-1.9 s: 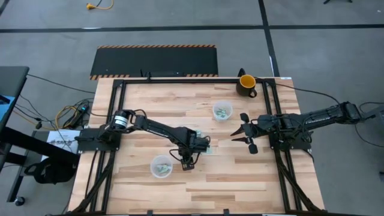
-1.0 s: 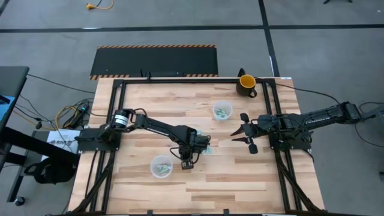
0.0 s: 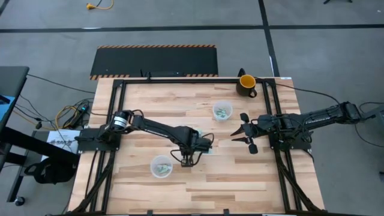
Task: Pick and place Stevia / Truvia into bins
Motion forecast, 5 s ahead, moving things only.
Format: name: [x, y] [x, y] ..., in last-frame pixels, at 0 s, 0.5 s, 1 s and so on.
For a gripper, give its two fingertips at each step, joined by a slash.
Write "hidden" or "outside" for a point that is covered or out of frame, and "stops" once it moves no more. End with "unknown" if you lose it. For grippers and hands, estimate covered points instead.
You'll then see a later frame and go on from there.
green sweetener packet: hidden hidden [191, 154] hidden hidden hidden hidden hidden [163, 167] stops
robot's left gripper: [188, 151]/[188, 151] [179, 143]/[179, 143] [166, 158]/[166, 158] [163, 165]/[163, 165] [164, 165]/[164, 165] [165, 163]/[165, 165] [165, 153]/[164, 160] [180, 120]/[179, 127] [189, 109]/[188, 114] [194, 127]/[193, 132] [195, 131]/[195, 136]

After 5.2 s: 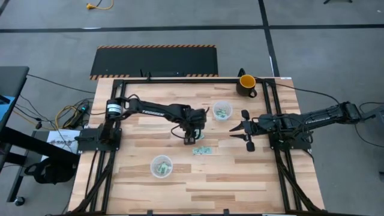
green sweetener packet: [195, 132] [195, 132] [196, 132] [197, 132] [189, 133] [177, 135] [164, 142] [161, 163] [163, 167] stops
robot's left gripper: [194, 129]/[194, 134] [194, 131]/[194, 135] [195, 132]/[195, 136] [195, 133]/[195, 135] [196, 129]/[196, 129] [179, 134]/[179, 134] [163, 149]/[163, 149] [159, 163]/[159, 163] [163, 161]/[163, 163] [173, 148]/[173, 152] [192, 129]/[193, 133]

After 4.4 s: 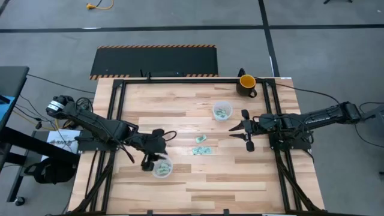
robot's left gripper: [168, 155]/[167, 159] [188, 128]/[189, 132] [203, 134]/[203, 138] [204, 136]/[204, 139] [202, 136]/[202, 139] [202, 138]/[202, 142] stops
robot's right gripper: [229, 135]/[229, 131] [229, 135]/[229, 131] [228, 137]/[227, 133] [227, 138]/[226, 134] [226, 138]/[226, 134] [226, 138]/[226, 134] [226, 138]/[226, 134] [227, 142]/[226, 138] [229, 151]/[227, 147] stops

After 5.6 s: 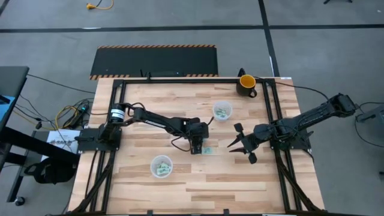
green sweetener packet: [202, 140] [202, 139] [202, 138] [202, 138] hidden hidden hidden hidden [163, 167] stops
robot's left gripper: [202, 137]/[203, 142] [201, 135]/[202, 140] [203, 139]/[203, 140] [204, 140]/[204, 140] [195, 132]/[195, 132] [170, 142]/[170, 142] [161, 164]/[161, 164] [162, 163]/[162, 165] [173, 147]/[173, 152] [195, 133]/[196, 138] [198, 139]/[199, 145]

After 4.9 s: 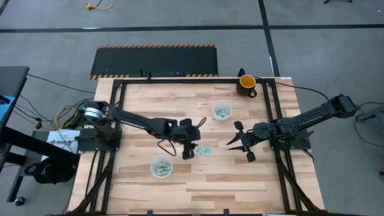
robot's left gripper: [198, 138]/[198, 144] [198, 143]/[199, 149] [198, 149]/[198, 155] [197, 147]/[197, 153] [197, 148]/[197, 154] [198, 145]/[198, 151] [198, 146]/[197, 152] [198, 147]/[198, 151] [198, 150]/[198, 150] [198, 146]/[198, 146] [184, 147]/[184, 147]

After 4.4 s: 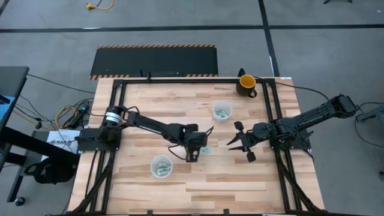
robot's left gripper: [199, 146]/[199, 146] [187, 145]/[187, 146] [167, 162]/[167, 162] [164, 163]/[164, 164] [167, 166]/[167, 167] [167, 161]/[166, 166] [191, 140]/[192, 146] [204, 144]/[204, 148] [205, 146]/[205, 152] stops

